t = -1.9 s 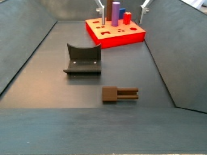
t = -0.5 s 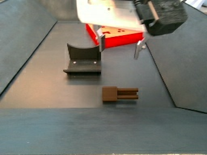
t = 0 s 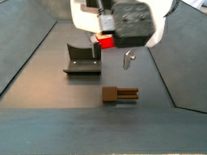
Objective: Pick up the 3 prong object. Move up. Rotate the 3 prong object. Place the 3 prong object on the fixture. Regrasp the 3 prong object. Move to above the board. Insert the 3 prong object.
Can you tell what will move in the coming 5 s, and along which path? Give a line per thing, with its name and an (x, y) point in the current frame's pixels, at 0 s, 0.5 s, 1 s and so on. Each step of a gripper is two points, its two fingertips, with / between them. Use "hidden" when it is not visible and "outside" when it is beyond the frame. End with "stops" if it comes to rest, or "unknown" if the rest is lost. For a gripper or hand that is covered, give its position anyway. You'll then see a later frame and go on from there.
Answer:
brown three-prong object: (119, 94) (119, 94) (119, 94) (119, 94) (119, 94) (119, 94) (119, 94) (118, 89) (118, 86) (119, 84) (124, 75)
gripper: (98, 57)/(124, 67) (103, 64)/(121, 78) (106, 69)/(119, 85) (100, 77)/(104, 95) (102, 84)/(105, 105) (110, 85)/(113, 105) (111, 82)/(114, 102) (110, 88)/(111, 97) (110, 87)/(111, 96) (110, 87)/(111, 95) (112, 76)/(114, 85)

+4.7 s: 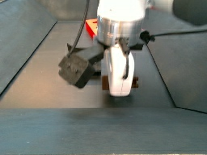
brown three-prong object: (119, 83) (127, 71) (134, 58) (140, 49) (140, 50) (140, 50) (138, 51) (136, 52) (134, 59) (132, 69) (129, 77)
gripper: (111, 82)/(112, 91) (116, 69)/(118, 78) (130, 48)/(133, 54) (132, 49)/(130, 55) (134, 50)/(128, 55) (135, 51)/(127, 54) (136, 52)/(125, 53) (137, 52)/(125, 52) (136, 61)/(125, 61) (134, 71)/(123, 70) (138, 75)/(115, 75)

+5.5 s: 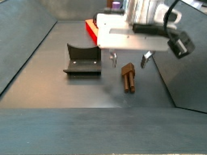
gripper: (140, 66)/(116, 65) (143, 55)/(117, 54) (142, 52)/(119, 57) (139, 51)/(122, 60) (135, 49)/(126, 62) (131, 48)/(131, 63) (127, 48)/(136, 63) (123, 49)/(140, 62) (120, 50)/(143, 60) (118, 52)/(145, 58) (117, 54)/(144, 56)

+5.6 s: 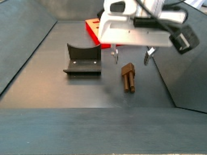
brown three-prong object: (129, 77) (129, 77) (130, 76) (131, 68) (133, 56) (136, 42) (137, 27) (127, 14) (113, 10) (101, 10) (92, 14)
gripper: (118, 62)/(143, 63) (116, 71)/(140, 72) (122, 76)/(133, 76) (123, 67)/(134, 67) (124, 57)/(135, 58) (126, 44)/(138, 45) (128, 27)/(142, 28) (117, 18)/(130, 19) (105, 14)/(118, 15) (94, 13)/(107, 14) (85, 16)/(98, 17)

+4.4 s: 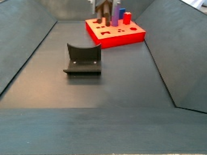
brown three-prong object: (103, 9) (93, 14) (86, 15) (84, 19) (85, 32) (85, 50) (84, 54) stops
gripper: (96, 13)/(109, 14) (87, 16)/(100, 17) (79, 15)/(91, 15) (77, 14)/(89, 14) (78, 28)/(90, 28) (79, 48)/(89, 47) (79, 51)/(89, 50) (70, 43)/(94, 42) (67, 26)/(93, 25) (67, 6)/(94, 3) (68, 5)/(94, 3)

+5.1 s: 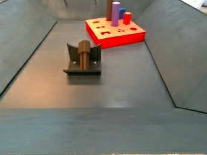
brown three-prong object: (84, 54) (84, 54) (84, 54) (84, 54) (84, 54) (84, 54) (84, 54) (84, 54) (84, 52) (82, 39) (81, 26)
gripper: (68, 6)/(94, 3) (68, 7)/(95, 3) (67, 7)/(95, 4) (67, 5)/(96, 4) (67, 4)/(96, 2) (71, 23)/(98, 20) (73, 42)/(98, 39) (74, 52)/(97, 51) (73, 53)/(97, 51) (78, 44)/(89, 44) (75, 27)/(88, 27)

